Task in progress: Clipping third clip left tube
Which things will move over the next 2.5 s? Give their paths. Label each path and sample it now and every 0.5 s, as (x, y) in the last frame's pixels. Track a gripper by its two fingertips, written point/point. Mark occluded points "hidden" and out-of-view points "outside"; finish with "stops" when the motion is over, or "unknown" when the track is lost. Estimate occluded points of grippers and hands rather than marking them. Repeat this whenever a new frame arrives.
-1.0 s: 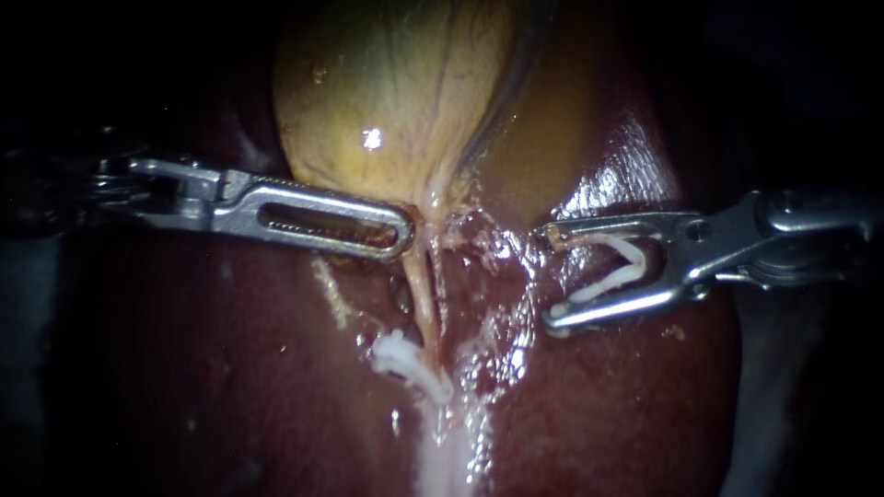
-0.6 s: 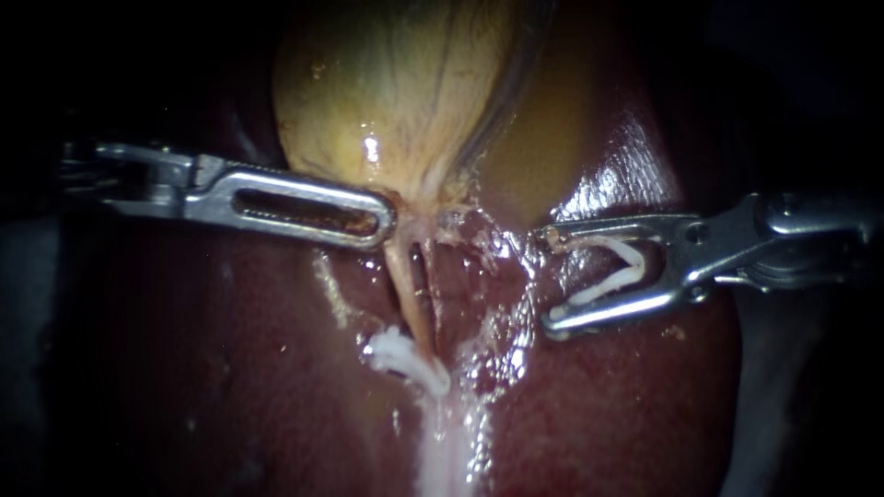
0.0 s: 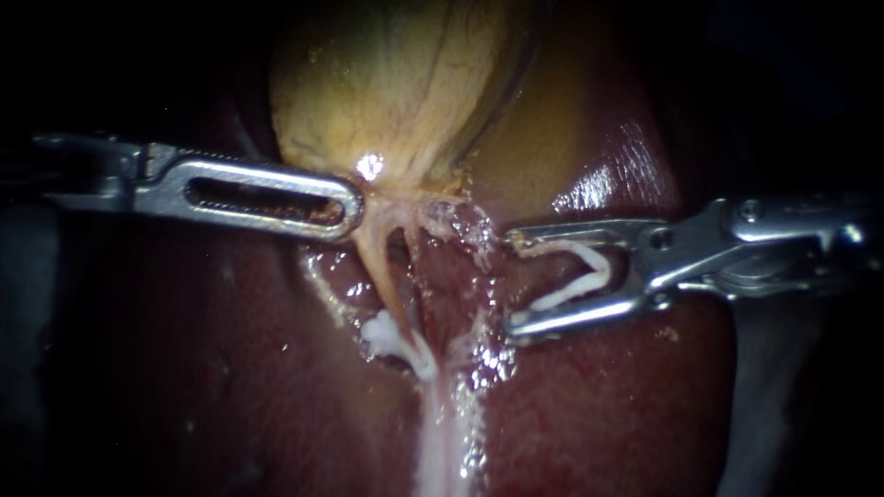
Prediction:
white surgical clip: (565, 282) (460, 293) (412, 300) (388, 291) (364, 283) (349, 277)
left gripper: (360, 210)/(359, 200) (366, 211)/(365, 202) (372, 215)/(370, 204) (375, 214)/(373, 203) stops
right gripper: (508, 240)/(506, 333) (413, 255)/(401, 338) (380, 258)/(354, 342) (349, 261)/(329, 322) (318, 265)/(305, 301) (300, 266)/(290, 289)

